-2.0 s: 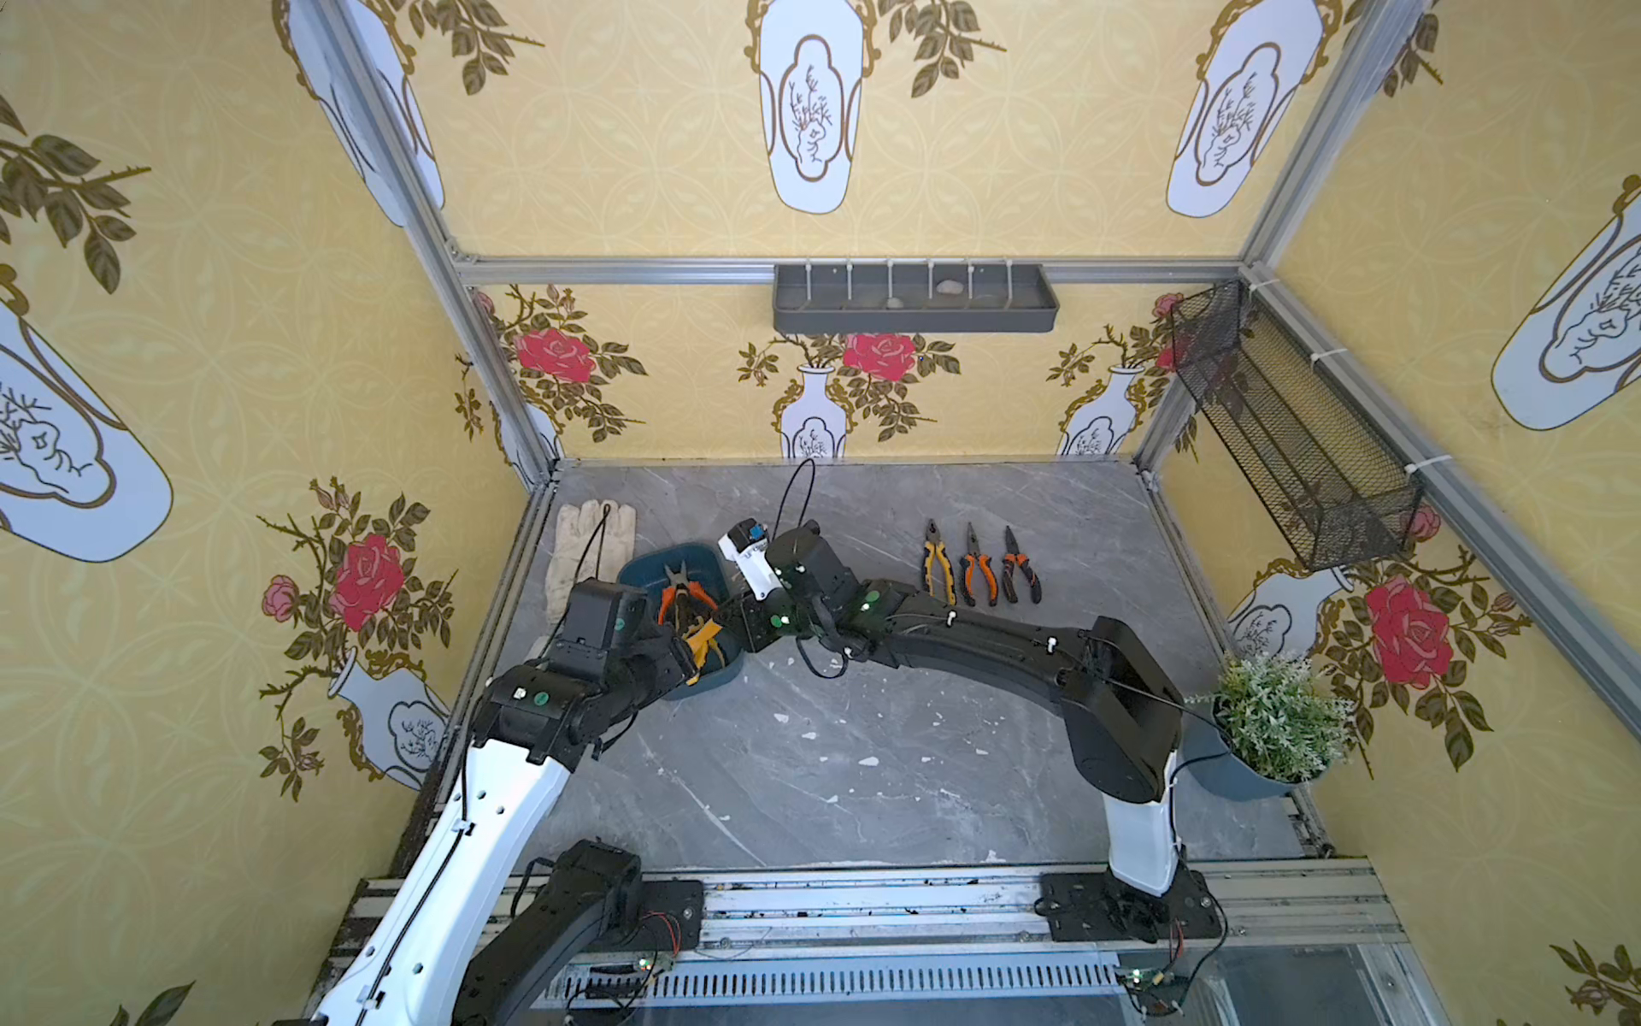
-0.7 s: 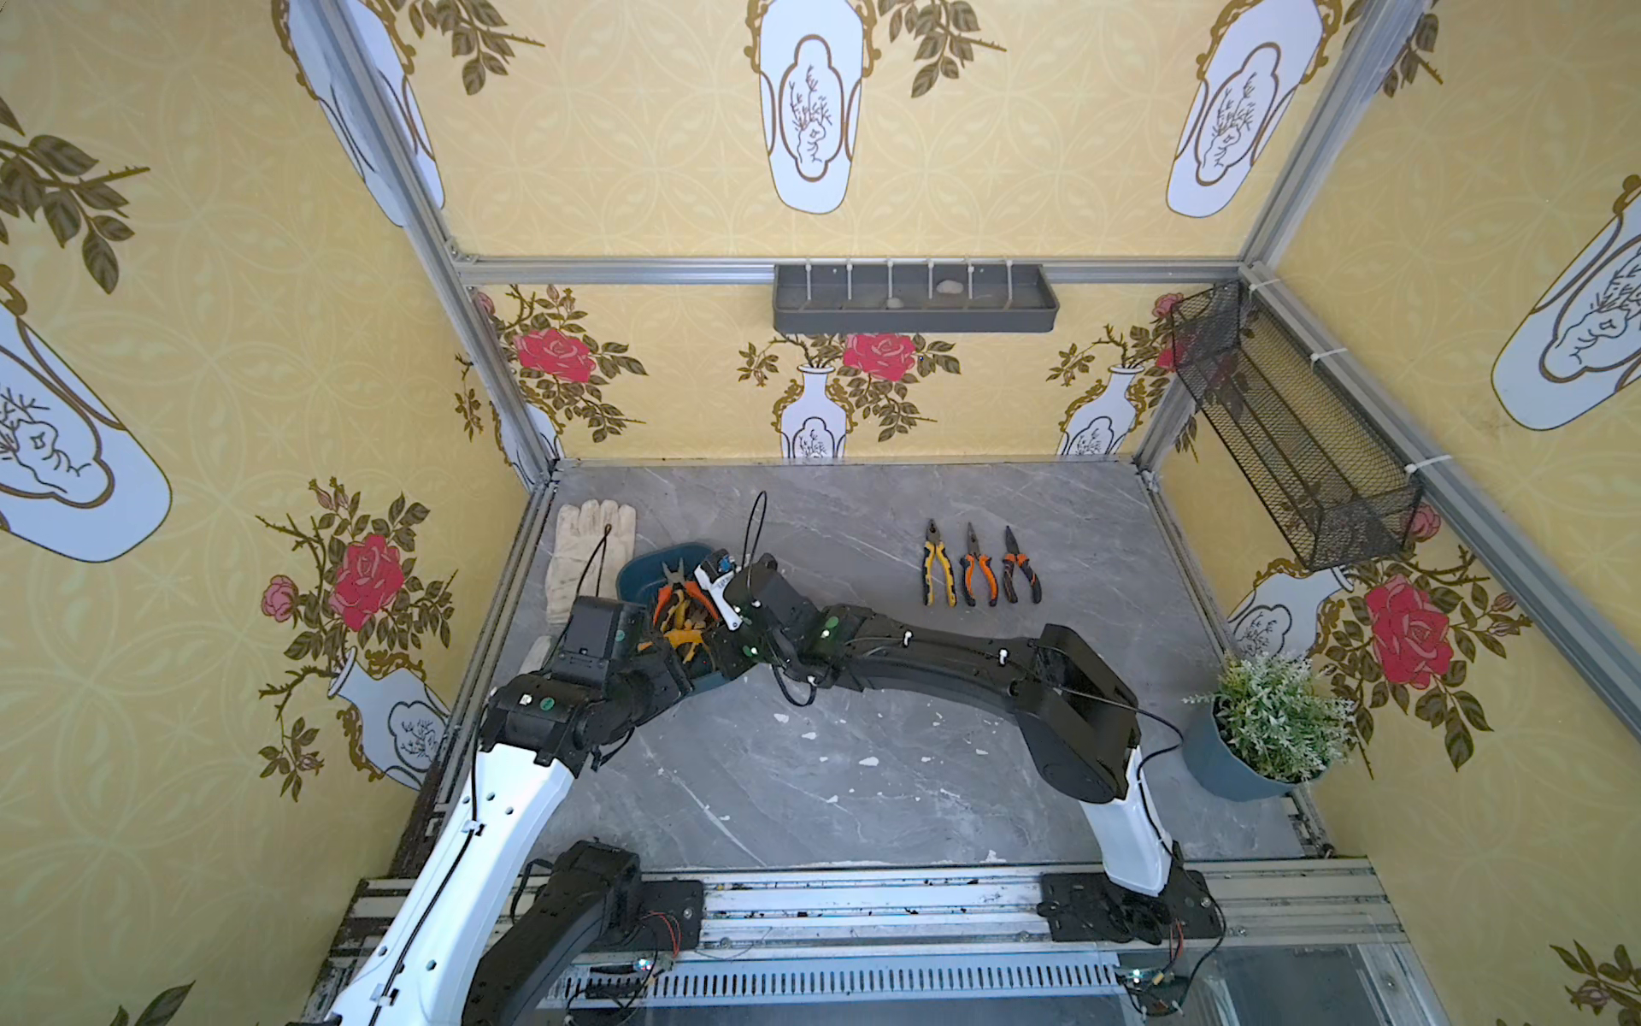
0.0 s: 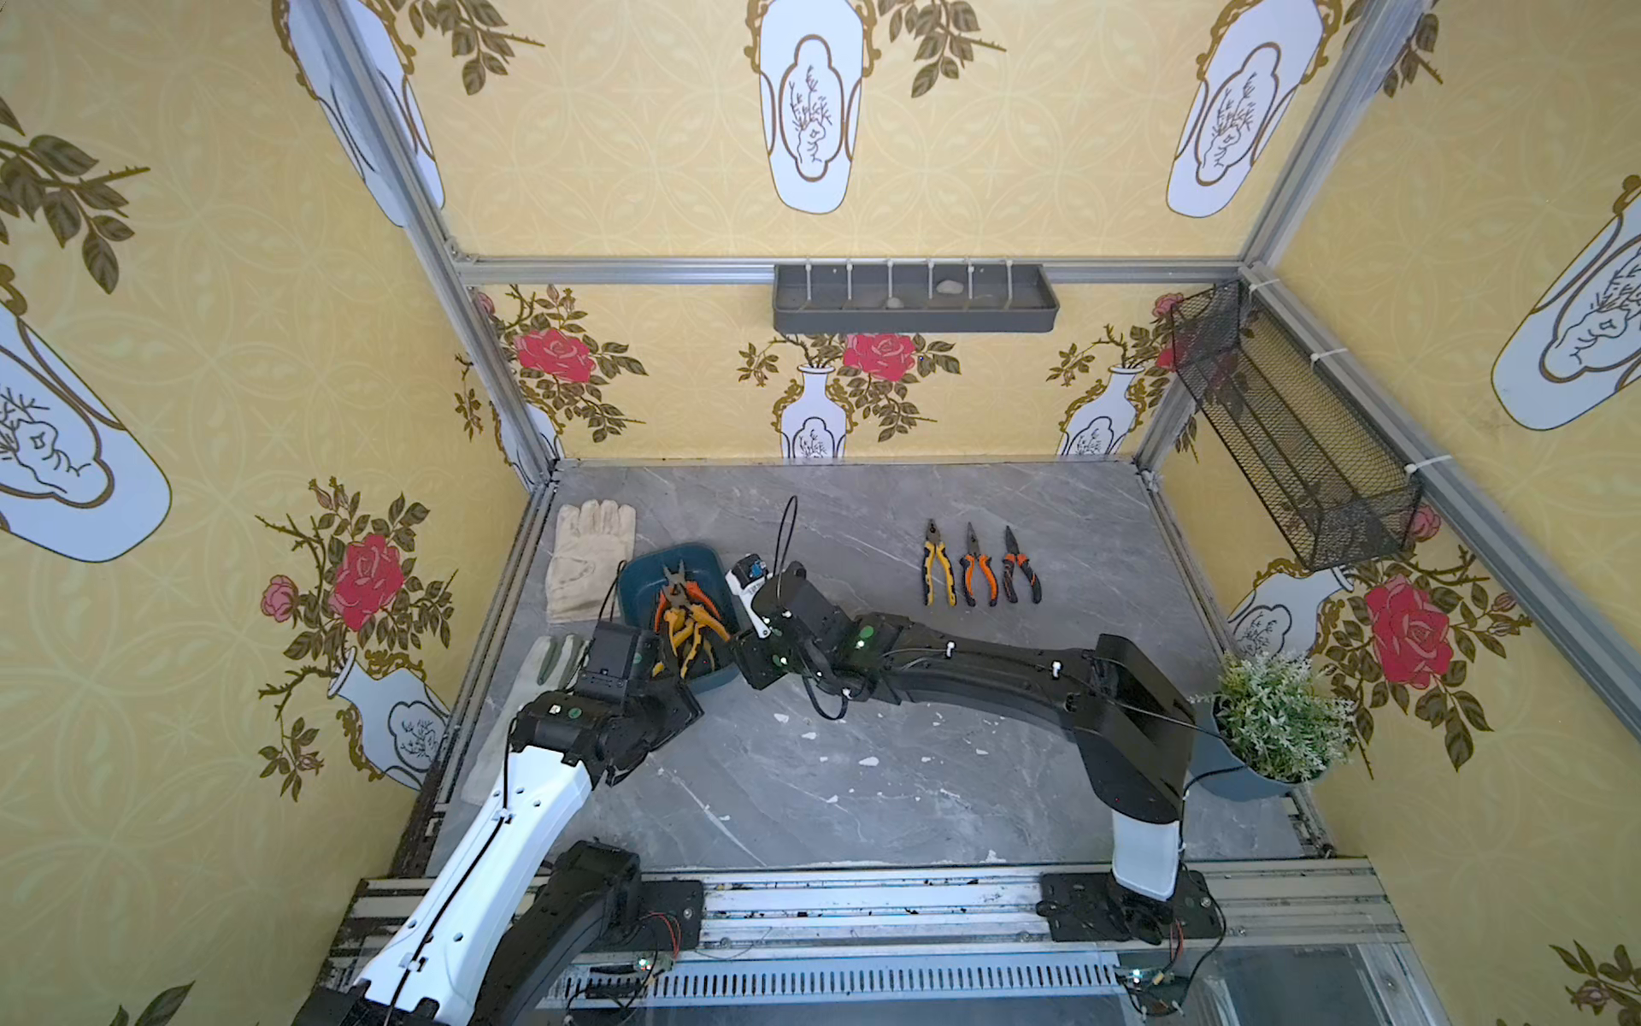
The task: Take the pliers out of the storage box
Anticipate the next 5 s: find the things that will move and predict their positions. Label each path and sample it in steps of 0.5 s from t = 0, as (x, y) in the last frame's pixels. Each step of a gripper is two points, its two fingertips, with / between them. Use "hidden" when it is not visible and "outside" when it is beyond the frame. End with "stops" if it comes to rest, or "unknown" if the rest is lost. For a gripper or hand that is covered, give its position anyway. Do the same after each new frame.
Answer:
orange and black long-nose pliers: (687, 623) (692, 626) (696, 624) (699, 622) (703, 621) (730, 616) (755, 621) (779, 636) (790, 632) (790, 628) (774, 626)
robot's left gripper: (656, 731)/(694, 701) (648, 640)/(682, 621) (638, 649)/(669, 641) (656, 653)/(678, 647) (662, 652)/(668, 651) (657, 641)/(665, 640) (702, 657)/(710, 657) (726, 671)/(735, 672) (736, 652)/(744, 653) stops
robot's right gripper: (727, 647)/(752, 632) (776, 646)/(801, 635) (816, 650)/(840, 642) (819, 650)/(842, 643) (819, 650)/(843, 643) (815, 639)/(841, 632) (804, 597)/(843, 588) (762, 564)/(823, 554) (773, 580)/(826, 580) (774, 580)/(805, 581) (777, 573)/(789, 575)

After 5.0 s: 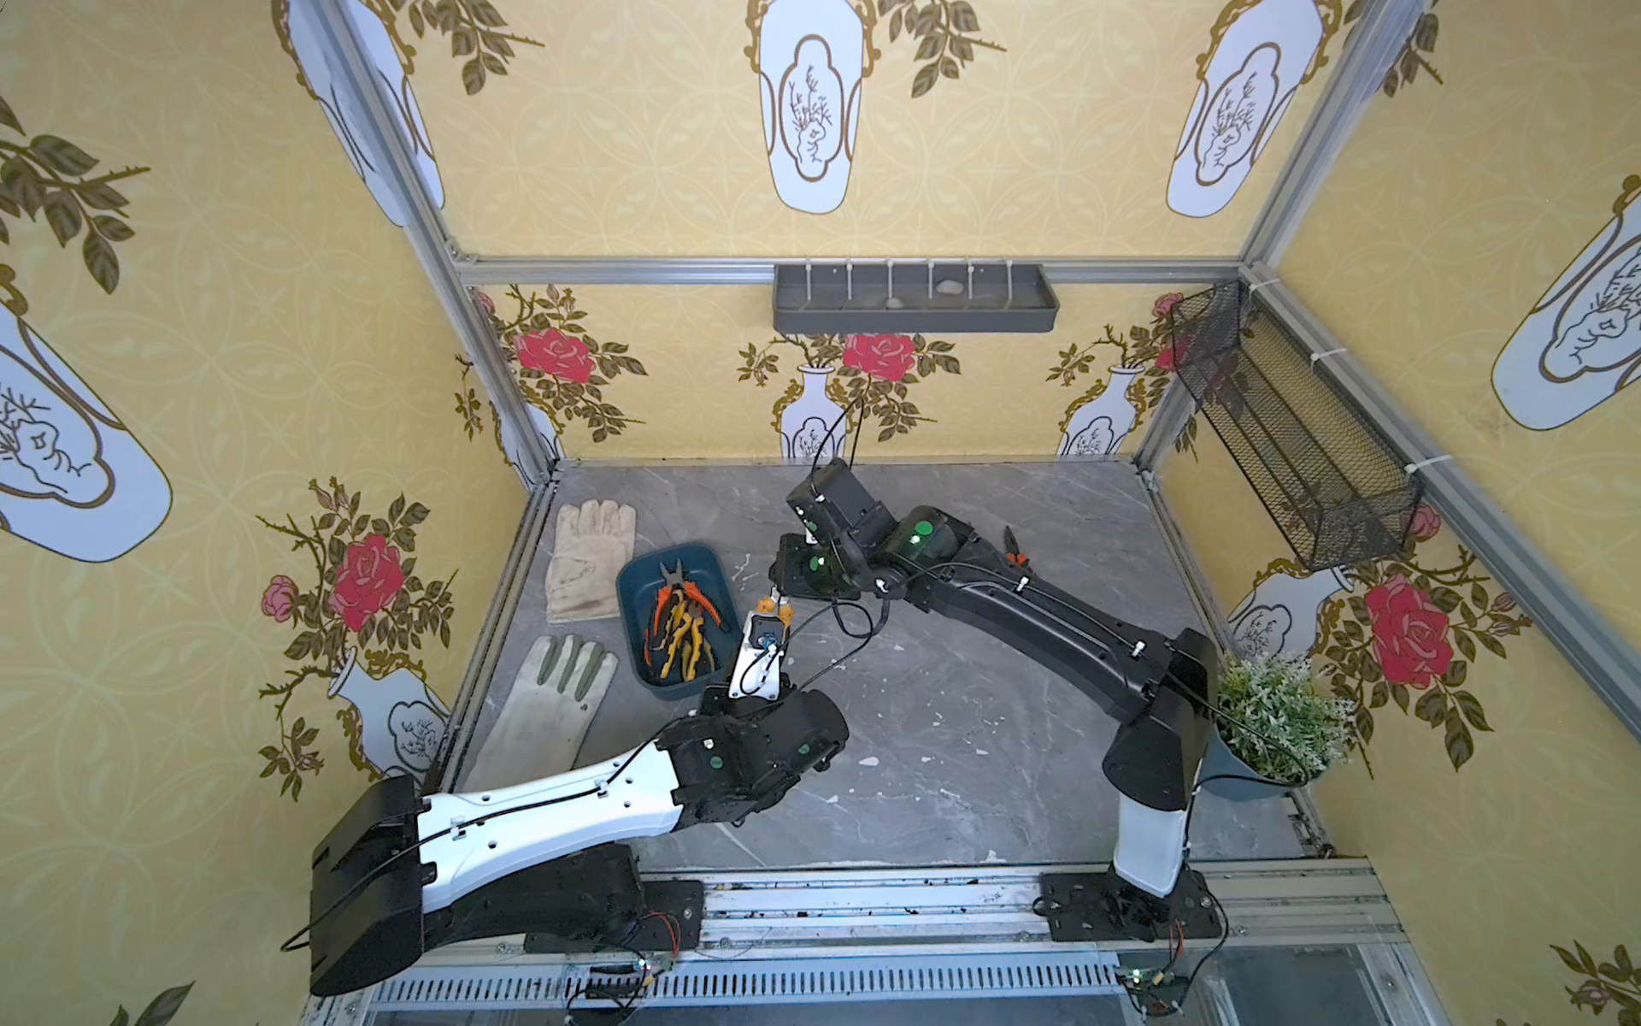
orange and black long-nose pliers: (774, 626) (777, 629) (787, 634) (836, 613) (871, 589) (897, 575) stops
robot's left gripper: (737, 650)/(745, 650) (737, 649)/(746, 650) (706, 641)/(765, 643) (691, 644)/(762, 643) (698, 653)/(771, 642) (697, 663)/(768, 647) (717, 665)/(787, 655) stops
robot's right gripper: (777, 573)/(789, 575) (774, 575)/(787, 577) (781, 589)/(795, 589) (839, 565)/(853, 566) (871, 548)/(884, 546) (888, 530)/(900, 529) stops

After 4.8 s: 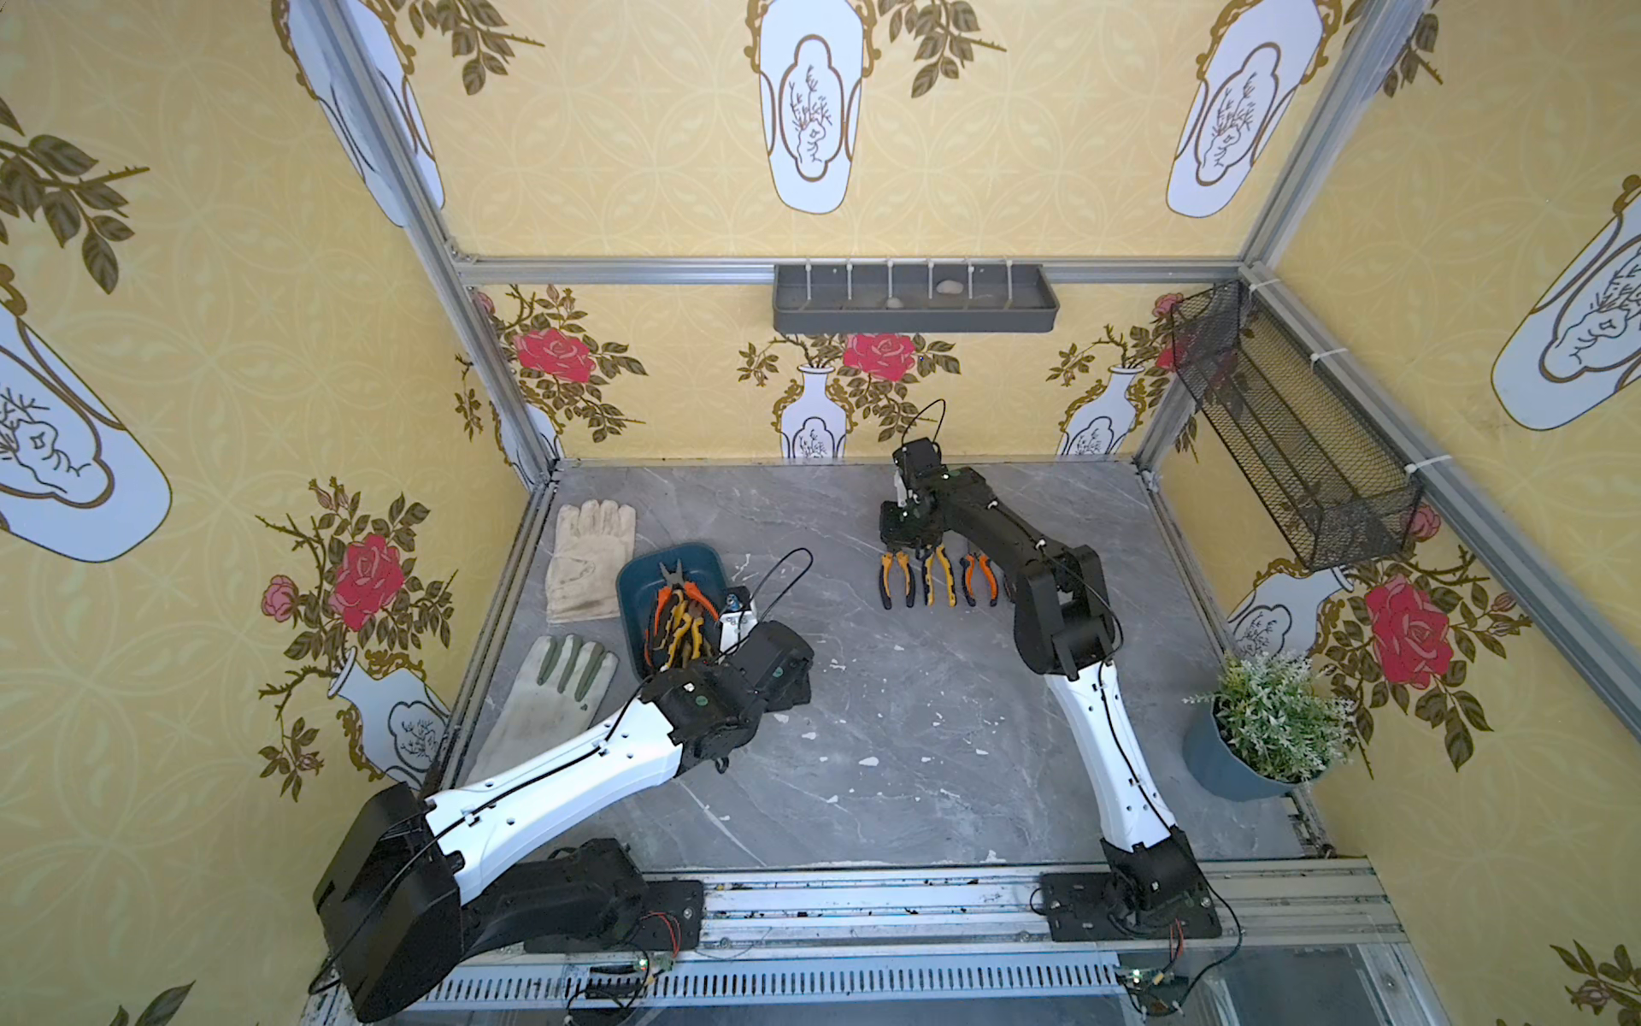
robot's left gripper: (725, 668)/(793, 659) (725, 668)/(794, 659) (728, 668)/(797, 660) (730, 664)/(799, 656) (685, 662)/(748, 639) (657, 666)/(704, 644) (672, 663)/(688, 656) (671, 643)/(693, 634) (646, 642)/(676, 630) (662, 634)/(665, 633) (654, 631)/(662, 628)
robot's right gripper: (887, 538)/(897, 539) (888, 535)/(900, 538) (886, 532)/(903, 536) (893, 492)/(910, 496) (853, 551)/(873, 551) (860, 605)/(880, 604) (878, 618)/(898, 617) stops

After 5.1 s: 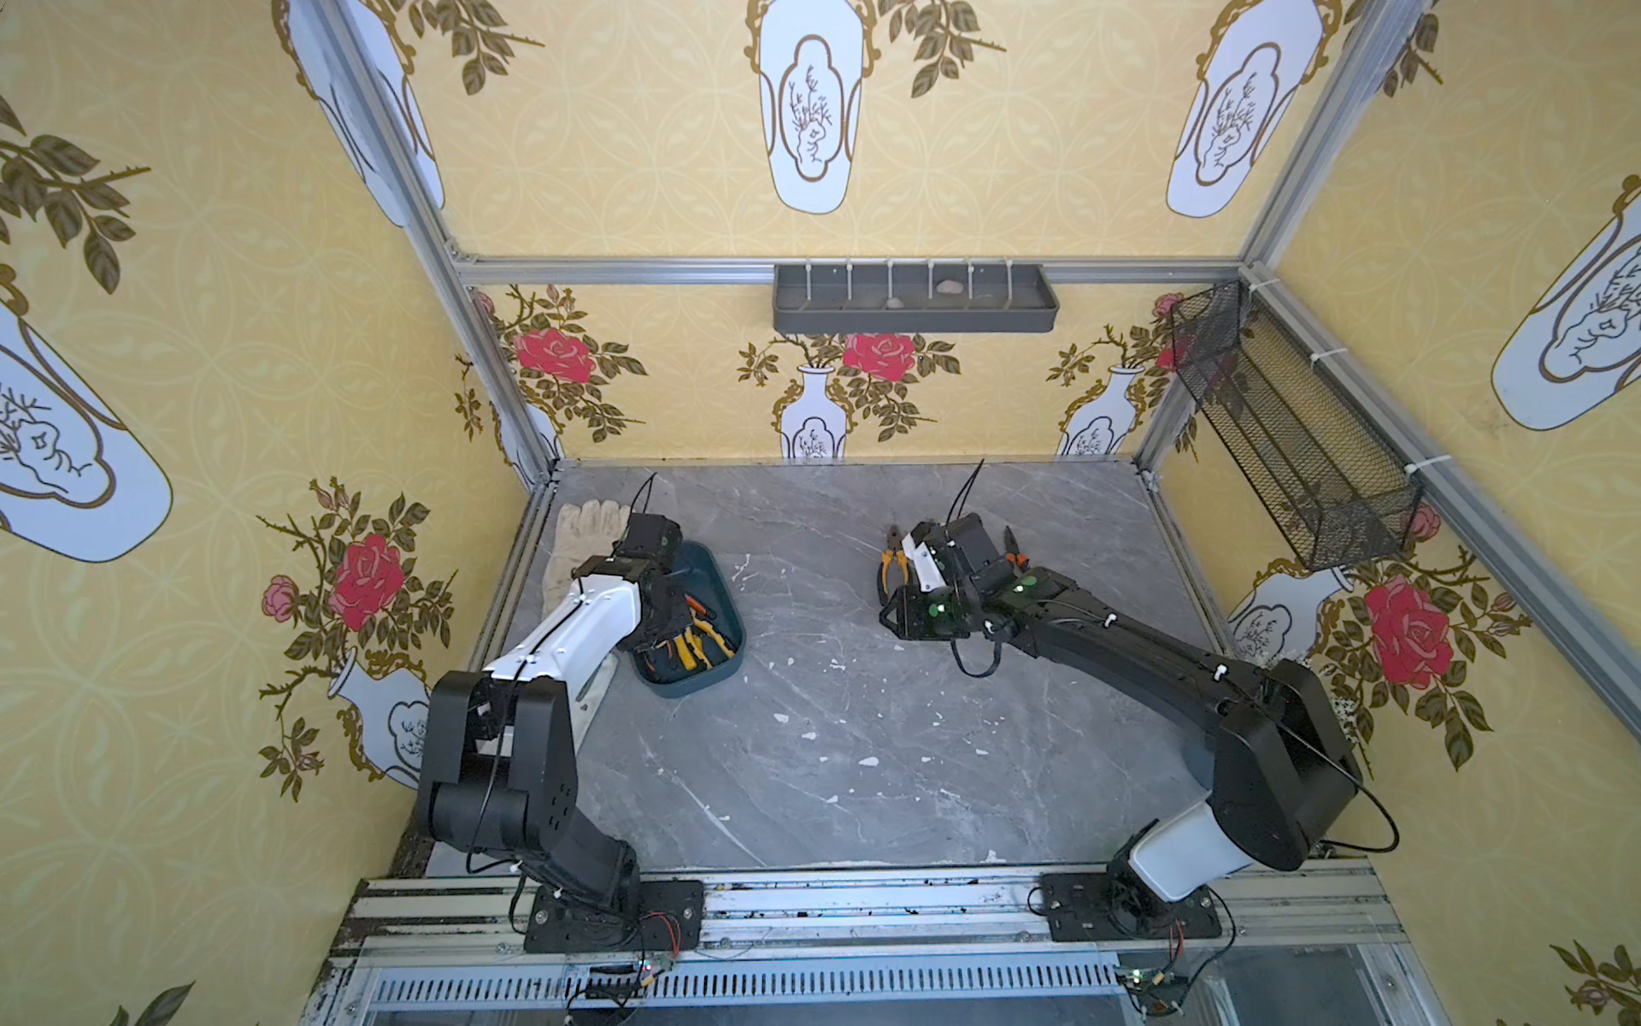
large yellow and black pliers: (697, 631) (697, 628) (697, 626) (697, 622) (699, 622) (707, 627) (712, 624) (710, 616) (720, 649) (729, 667) (726, 672)
red-orange cutting pliers: (680, 605) (680, 602) (677, 592) (673, 580) (674, 581) (681, 597) (680, 597) (677, 593) (690, 626) (705, 646) (702, 657)
robot's left gripper: (654, 630)/(662, 627) (654, 623)/(663, 620) (657, 615)/(666, 611) (656, 600)/(665, 596) (662, 604)/(671, 599) (687, 638)/(694, 632) (689, 646)/(694, 638) (686, 631)/(689, 623) (699, 682)/(701, 674) (736, 696)/(738, 688) (728, 701)/(726, 693)
robot's right gripper: (880, 619)/(899, 620) (879, 620)/(898, 620) (879, 622)/(898, 622) (879, 622)/(898, 623) (874, 622)/(892, 621) (872, 622)/(891, 621) (871, 624)/(890, 623) (869, 627)/(888, 626) (866, 630)/(884, 629) (862, 633)/(881, 632) (837, 644)/(859, 642)

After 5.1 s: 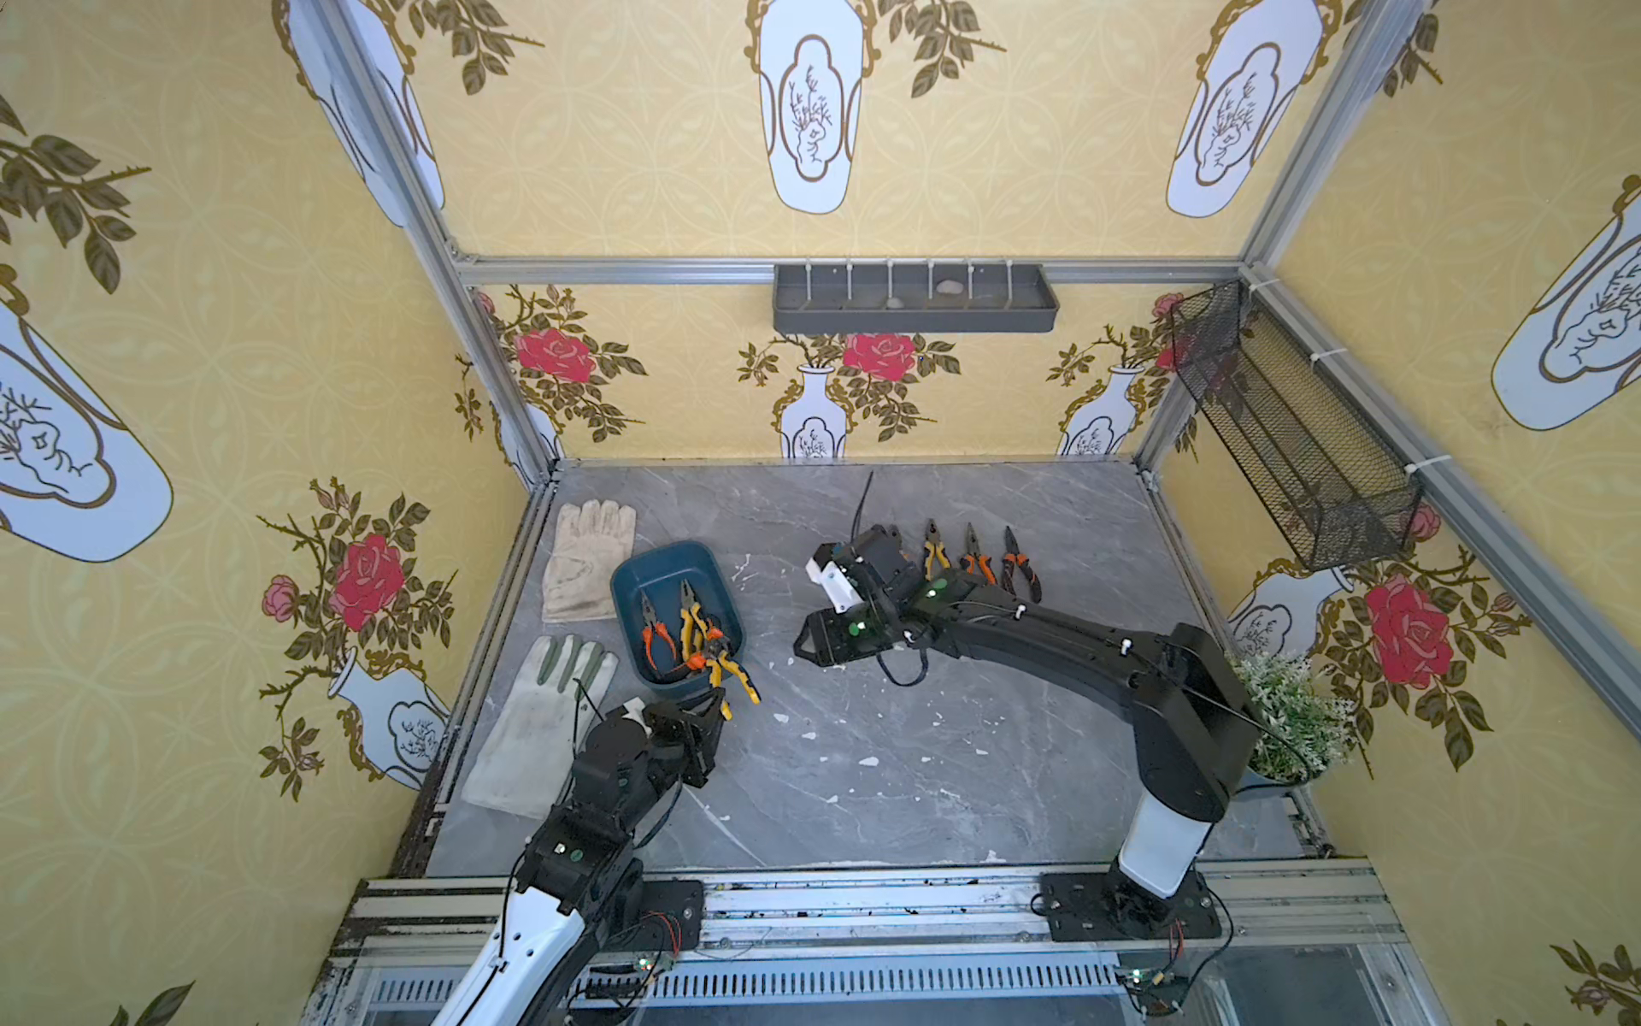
large yellow and black pliers: (723, 672) (723, 672) (723, 672) (723, 674) (721, 670) (725, 661) (753, 663) (746, 644) (739, 648) (752, 640) (775, 638)
red-orange cutting pliers: (697, 659) (696, 661) (695, 662) (691, 662) (679, 645) (670, 621) (678, 606) (688, 608) stops
robot's left gripper: (725, 700)/(723, 692) (723, 705)/(721, 697) (722, 706)/(721, 697) (722, 706)/(720, 697) (720, 703)/(718, 695) (720, 695)/(719, 687) (733, 687)/(734, 679) (728, 665)/(731, 658) (706, 669)/(713, 665) (704, 659)/(712, 657) (760, 659)/(769, 662)
robot's right gripper: (794, 652)/(820, 646) (718, 652)/(741, 643) (717, 645)/(735, 637) (716, 652)/(728, 646) (716, 646)/(719, 645) (701, 616)/(703, 614) (710, 598)/(712, 597) (724, 632)/(744, 621) (812, 605)/(842, 595) (817, 598)/(848, 588) (815, 599)/(856, 590)

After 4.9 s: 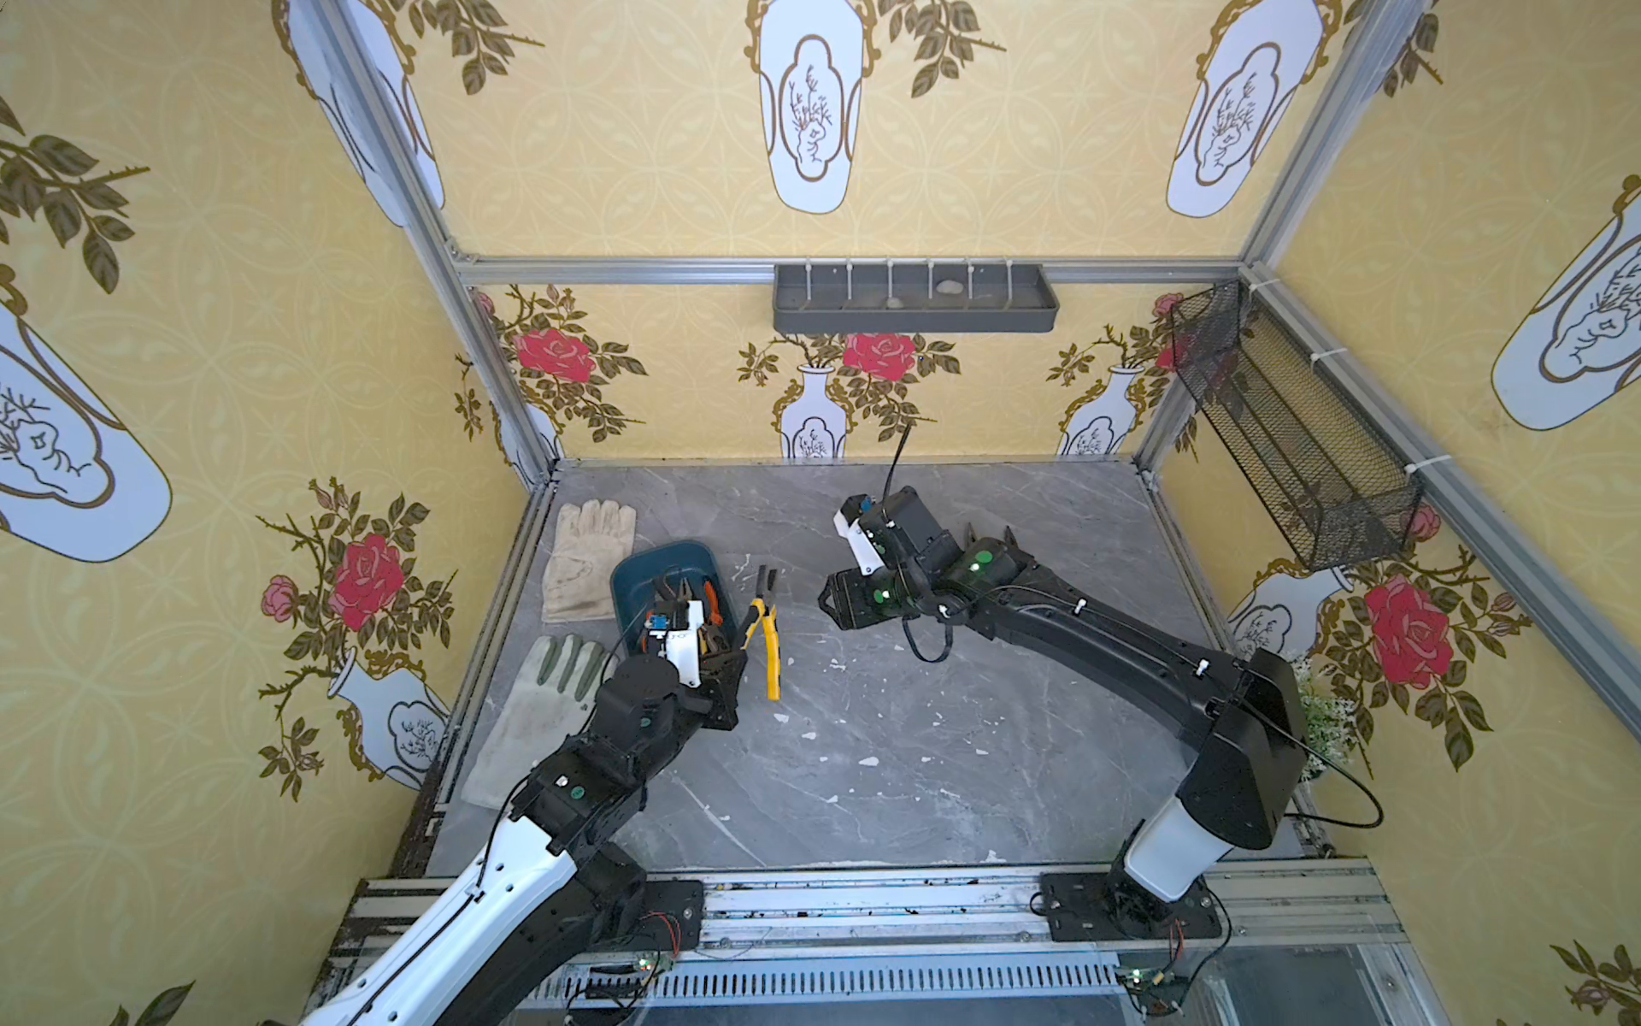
large yellow and black pliers: (762, 634) (810, 652) (810, 643) (804, 633) (803, 630) (802, 629) (800, 633) (810, 628) (841, 575) (855, 560) (856, 557)
robot's left gripper: (735, 654)/(744, 655) (788, 668)/(796, 673) (779, 656)/(788, 660) (777, 656)/(787, 660) (777, 653)/(787, 657) (775, 651)/(785, 655) (776, 651)/(785, 654) (741, 638)/(796, 648) (709, 652)/(778, 645) (724, 662)/(791, 655) (724, 661)/(790, 653)
robot's right gripper: (820, 603)/(854, 594) (811, 605)/(853, 599) (817, 594)/(854, 596) (815, 568)/(841, 576) (793, 584)/(813, 588) (794, 583)/(810, 586) (801, 579)/(807, 581) (810, 574)/(820, 576) (835, 533)/(846, 532) (849, 523)/(859, 523) (847, 521)/(857, 521)

